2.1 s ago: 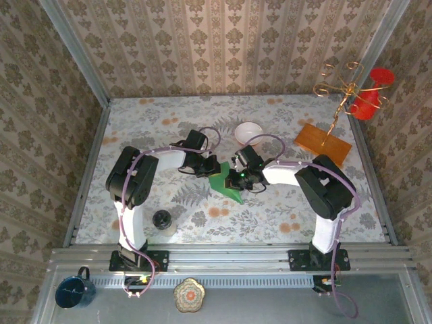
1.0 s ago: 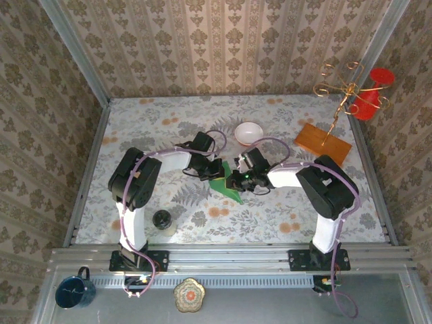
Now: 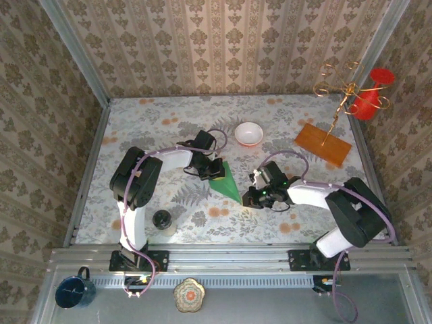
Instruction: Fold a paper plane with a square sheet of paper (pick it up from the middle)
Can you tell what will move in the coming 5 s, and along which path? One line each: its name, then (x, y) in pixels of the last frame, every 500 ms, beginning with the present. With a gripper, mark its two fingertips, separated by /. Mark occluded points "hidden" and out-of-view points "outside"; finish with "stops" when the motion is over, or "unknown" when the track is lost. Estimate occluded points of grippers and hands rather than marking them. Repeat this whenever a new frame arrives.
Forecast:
green folded paper: (224, 182) (223, 181) (223, 180) (222, 180) (223, 173) (227, 156) (228, 146) (229, 144) (229, 141) (216, 146) (199, 153)
robot's left gripper: (222, 177)/(223, 177) (210, 161)/(217, 158) (190, 170)/(200, 162) (193, 167)/(203, 159) (196, 166)/(208, 157) (215, 160)/(225, 155) (226, 155)/(231, 153) (231, 150)/(233, 149) (231, 151)/(232, 150) (220, 151)/(221, 151) (202, 161)/(204, 162)
robot's right gripper: (243, 203)/(244, 203) (234, 178)/(240, 179) (228, 173)/(232, 174) (227, 172)/(229, 172) (227, 173)/(228, 173) (233, 150)/(233, 151) (235, 140)/(235, 140) (235, 138)/(235, 138) (238, 135)/(239, 138) (255, 141)/(262, 147) (272, 155)/(285, 162)

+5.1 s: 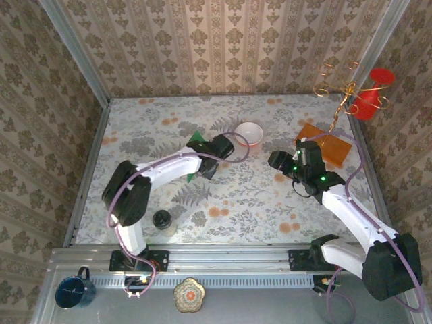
green folded paper: (196, 154) (201, 159) (204, 164) (206, 168) (209, 168) (211, 168) (226, 176) stops
robot's left gripper: (199, 165)/(201, 165) (201, 168)/(202, 170) (207, 171)/(212, 175) (219, 172)/(231, 176) (201, 170)/(213, 168) (200, 171)/(211, 169) (219, 182)/(227, 181) (217, 178)/(223, 177) (214, 184)/(220, 181) stops
robot's right gripper: (273, 156)/(286, 163) (274, 158)/(287, 165) (273, 159)/(287, 166) (273, 157)/(286, 165) (269, 160)/(282, 168) (266, 162)/(278, 170) (248, 179)/(258, 186) (241, 185)/(249, 191) (238, 185)/(245, 191) (231, 181)/(236, 187) (232, 181)/(234, 185)

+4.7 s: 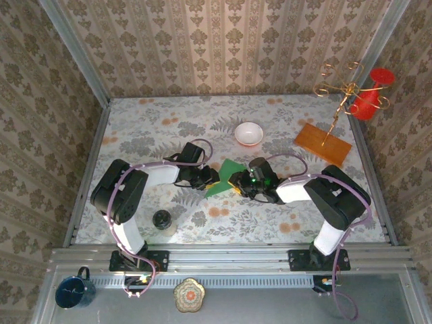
green folded paper: (227, 178) (231, 175) (235, 173) (242, 172) (245, 172) (247, 174) (249, 178) stops
robot's left gripper: (214, 184)/(219, 181) (213, 184)/(219, 180) (214, 175)/(226, 176) (230, 175)/(240, 185) (235, 180)/(240, 188) (237, 179)/(240, 183) (239, 182)/(240, 183) (240, 186)/(241, 187) (237, 180)/(238, 181) (237, 180)/(237, 181) (238, 185)/(239, 186)
robot's right gripper: (230, 180)/(234, 185) (233, 182)/(234, 183) (239, 176)/(239, 176) (248, 173)/(249, 174) (248, 174)/(248, 174) (248, 172)/(251, 178) (264, 167)/(272, 178) (268, 171)/(277, 182) (259, 170)/(268, 184) (260, 164)/(267, 177) (257, 165)/(264, 175)

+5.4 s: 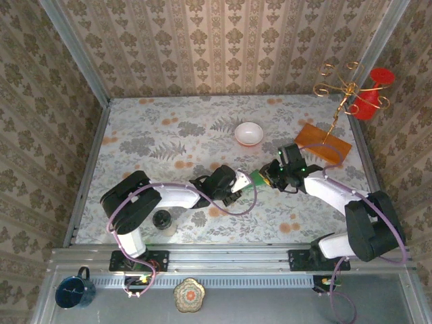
green folded paper: (251, 181) (252, 180) (254, 183) (244, 178) (237, 176) (236, 179) stops
robot's left gripper: (238, 187)/(239, 188) (239, 188)/(240, 190) (240, 190)/(240, 191) (233, 186)/(234, 187) (226, 183)/(227, 183) (230, 187)/(231, 188) (232, 188)/(233, 189) stops
robot's right gripper: (262, 173)/(265, 177) (264, 174)/(264, 175) (263, 170)/(272, 177) (273, 170)/(284, 179) (255, 178)/(262, 182) (251, 179)/(256, 182) (250, 180)/(254, 182) (245, 180)/(254, 184) stops

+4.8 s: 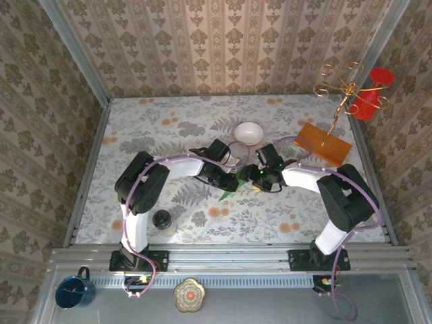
robot's right gripper: (243, 178)/(255, 184) (243, 179)/(255, 185) (243, 179)/(255, 185) (243, 179)/(255, 185) (244, 179)/(255, 185) (245, 178)/(256, 183) (245, 169)/(254, 173) (237, 176)/(240, 178) stops

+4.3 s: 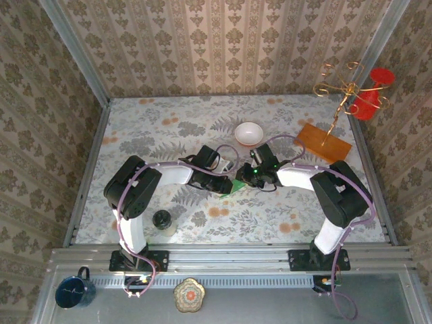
robot's left gripper: (230, 190)/(232, 191) (228, 188)/(232, 189) (225, 192)/(227, 193) (223, 195)/(225, 196) stops

